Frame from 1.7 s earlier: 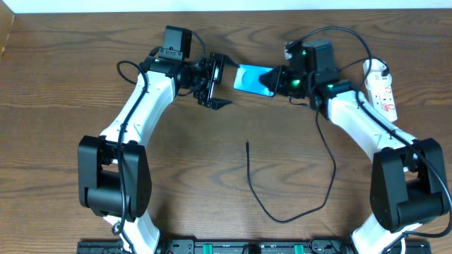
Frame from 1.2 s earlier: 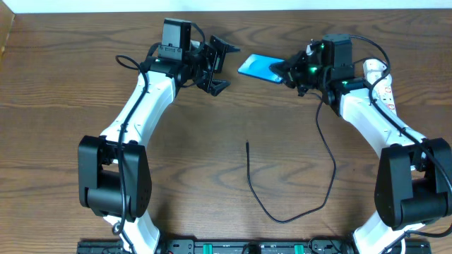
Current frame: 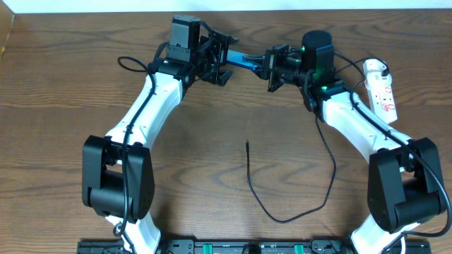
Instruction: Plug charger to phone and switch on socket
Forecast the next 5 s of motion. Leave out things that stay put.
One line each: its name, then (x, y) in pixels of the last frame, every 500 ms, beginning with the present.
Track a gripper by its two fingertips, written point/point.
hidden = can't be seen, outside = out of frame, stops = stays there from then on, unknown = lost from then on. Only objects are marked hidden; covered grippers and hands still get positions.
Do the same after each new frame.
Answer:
blue-screen smartphone: (239, 60) (237, 60) (235, 60) (215, 64) (191, 76) (185, 89) stops
robot's left gripper: (234, 69)/(239, 43) (235, 56)/(236, 54) (235, 57)/(235, 55) (199, 52)/(199, 51) (193, 72)/(193, 71) (186, 79)/(187, 78) stops
robot's right gripper: (242, 58)/(242, 58) (241, 59)/(241, 59) (239, 42)/(236, 73) (248, 42)/(253, 69) (250, 58)/(265, 73) (246, 73)/(277, 80) (244, 109)/(278, 111) (237, 130)/(269, 132) (232, 143)/(264, 143) (234, 146)/(265, 147) (233, 148)/(263, 149)

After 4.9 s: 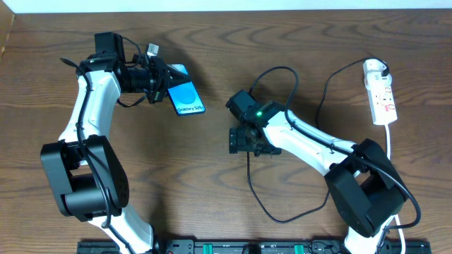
blue-screen smartphone: (184, 90) (184, 90) (184, 90) (184, 90) (184, 88) (182, 73) (179, 41) (182, 31) (190, 30) stops
black charger cable: (326, 147) (326, 147) (326, 147) (326, 147) (324, 144) (318, 137) (309, 125) (304, 120) stops
robot's left gripper: (187, 79)/(188, 79) (187, 79)/(188, 78) (187, 79)/(188, 79) (187, 79)/(188, 79) (187, 79)/(188, 79) (189, 62)/(189, 61) (185, 23)/(185, 23) (186, 16)/(186, 16) (200, 15)/(200, 15) (201, 17)/(201, 16) (201, 19)/(201, 18)
robot's right gripper: (234, 148)/(264, 148) (236, 154)/(265, 155) (244, 154)/(254, 154) (248, 153)/(249, 153) (251, 147)/(251, 147) (224, 114)/(224, 114) (208, 96)/(208, 96) (207, 87)/(207, 87) (206, 85)/(206, 85) (207, 85)/(207, 85) (211, 81)/(211, 81)

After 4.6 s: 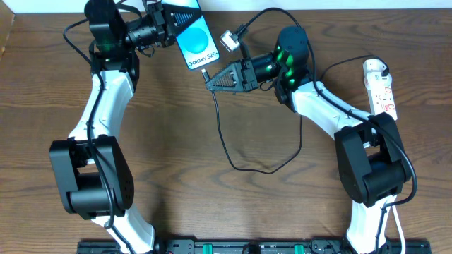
blue-screen smartphone: (191, 32) (191, 33) (194, 34) (196, 34) (197, 35) (195, 37) (180, 37) (190, 50) (217, 88) (235, 114) (239, 122)
black charger cable: (302, 119) (302, 119) (302, 119) (302, 119) (300, 119) (299, 118) (295, 118) (298, 123) (310, 138) (319, 148) (322, 150)
robot's left gripper: (201, 17)/(201, 17) (201, 19)/(201, 18) (206, 19)/(206, 19) (207, 20)/(207, 19) (211, 22)/(211, 21) (203, 24)/(203, 24) (193, 23)/(193, 23) (200, 32)/(200, 31) (238, 75)/(238, 75) (245, 112)/(245, 111) (252, 116)/(253, 116)
robot's right gripper: (207, 84)/(207, 84) (211, 81)/(211, 81) (211, 82)/(211, 82) (210, 82)/(210, 82) (207, 80)/(207, 79) (214, 72)/(211, 69) (228, 67)/(236, 79) (255, 83)/(279, 93) (277, 65)/(307, 74) stops

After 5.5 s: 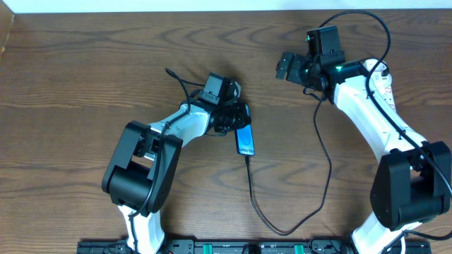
robot's left gripper: (250, 124)/(251, 123) (248, 124)/(253, 122) (247, 123)/(256, 121) (236, 120)/(248, 117) (231, 117)/(245, 114) (198, 92)/(219, 91) (172, 79)/(206, 78) stops
robot's right gripper: (278, 65)/(309, 75) (278, 65)/(309, 75) (278, 66)/(309, 75) (278, 66)/(309, 75) (278, 66)/(309, 75) (279, 66)/(309, 75) (279, 67)/(309, 76) (273, 71)/(303, 75) (323, 46)/(355, 51) (392, 50)/(425, 60) (385, 64)/(414, 73)

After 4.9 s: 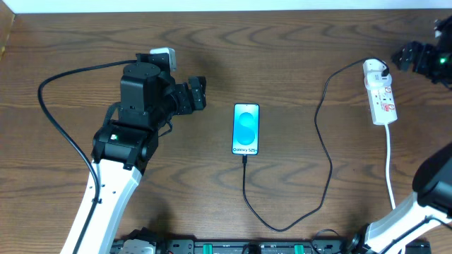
robot's left gripper: (172, 80)/(206, 79) (172, 80)/(206, 79) (172, 80)/(206, 79) (172, 80)/(206, 79) (172, 80)/(206, 79) (172, 80)/(206, 79) (172, 80)/(206, 79) (172, 80)/(206, 79) (172, 80)/(206, 79) (172, 80)/(206, 79) (167, 88)/(202, 86)
robot's right gripper: (390, 59)/(421, 68) (369, 75)/(395, 85) (363, 75)/(388, 83) (362, 75)/(388, 84) (358, 80)/(384, 88) (359, 80)/(384, 88) (382, 70)/(413, 80) (389, 63)/(423, 72) stops

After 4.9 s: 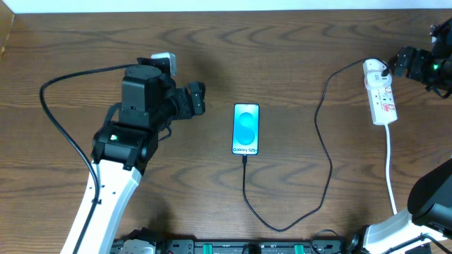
robot's left gripper: (170, 87)/(205, 86) (147, 99)/(184, 96) (116, 114)/(155, 108) (117, 130)/(157, 130) (119, 140)/(160, 142) (127, 144)/(165, 147) (129, 146)/(166, 148) (129, 146)/(166, 148) (125, 141)/(163, 143) (128, 144)/(165, 146) (128, 144)/(165, 146)

